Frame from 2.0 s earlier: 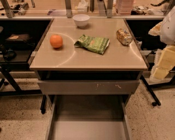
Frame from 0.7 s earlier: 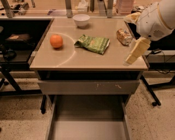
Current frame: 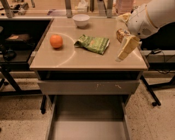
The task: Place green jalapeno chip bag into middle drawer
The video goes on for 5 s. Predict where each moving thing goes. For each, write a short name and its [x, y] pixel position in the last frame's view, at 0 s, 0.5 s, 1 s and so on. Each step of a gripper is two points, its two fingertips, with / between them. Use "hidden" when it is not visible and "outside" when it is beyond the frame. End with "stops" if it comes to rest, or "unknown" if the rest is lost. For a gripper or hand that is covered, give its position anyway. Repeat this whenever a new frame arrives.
robot gripper: [117, 60]/[116, 18] [110, 59]/[113, 23] [103, 58]/[110, 28] [97, 56]/[104, 31] [92, 56]/[99, 33] [89, 56]/[96, 35] [88, 56]/[95, 37] [88, 52]/[93, 38] [89, 46]/[92, 39] stops

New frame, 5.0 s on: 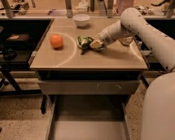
green jalapeno chip bag: [91, 43] [93, 49] [95, 56] [106, 76] [116, 94] [114, 97] [105, 106] [99, 114] [95, 117] [94, 117] [94, 118]
robot gripper: [90, 46]/[92, 39] [93, 51]/[95, 43] [95, 59]/[97, 50] [108, 80]/[108, 69] [118, 97]/[119, 87] [115, 100]/[116, 90] [106, 109]/[107, 100] [99, 117]/[100, 109] [96, 119]/[97, 112] [95, 120]/[96, 113] [94, 120]/[95, 113]

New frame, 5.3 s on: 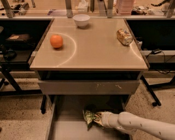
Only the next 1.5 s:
robot gripper: [94, 121]/[95, 114] [93, 122]/[95, 113] [93, 124]/[96, 112] [92, 125]/[96, 111]

